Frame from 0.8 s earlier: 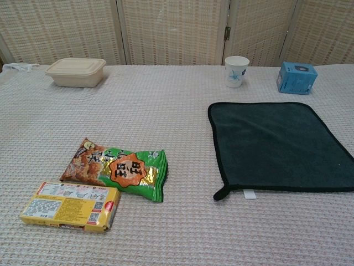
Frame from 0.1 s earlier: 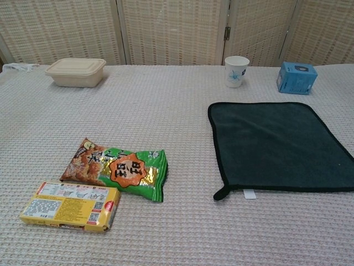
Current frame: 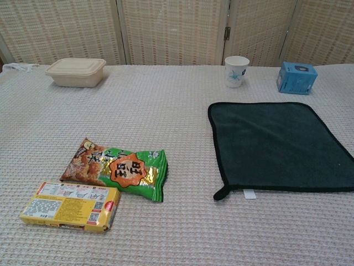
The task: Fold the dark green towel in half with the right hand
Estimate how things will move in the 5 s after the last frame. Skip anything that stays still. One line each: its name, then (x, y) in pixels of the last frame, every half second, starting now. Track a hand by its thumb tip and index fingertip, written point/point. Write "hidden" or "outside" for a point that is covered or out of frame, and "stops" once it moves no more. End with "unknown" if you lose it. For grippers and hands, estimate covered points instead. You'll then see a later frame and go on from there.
dark green towel with yellow underside: (281, 147) (281, 147) (281, 147) (281, 147) (281, 147) (281, 146) (281, 145) (284, 152) (286, 159) (288, 163) (288, 164)
right robot hand: outside (321, 75)/(313, 66) (283, 92)/(275, 86) (267, 103)/(261, 99) (263, 108)/(257, 104) (264, 107)/(262, 105) (262, 102)/(259, 100) (287, 124)/(284, 121) (309, 148)/(304, 144) (318, 175)/(311, 171) (316, 186)/(309, 182)

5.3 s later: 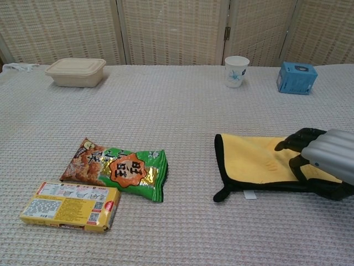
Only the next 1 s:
right robot hand: (312, 187)/(305, 183) (321, 185)/(280, 155) outside

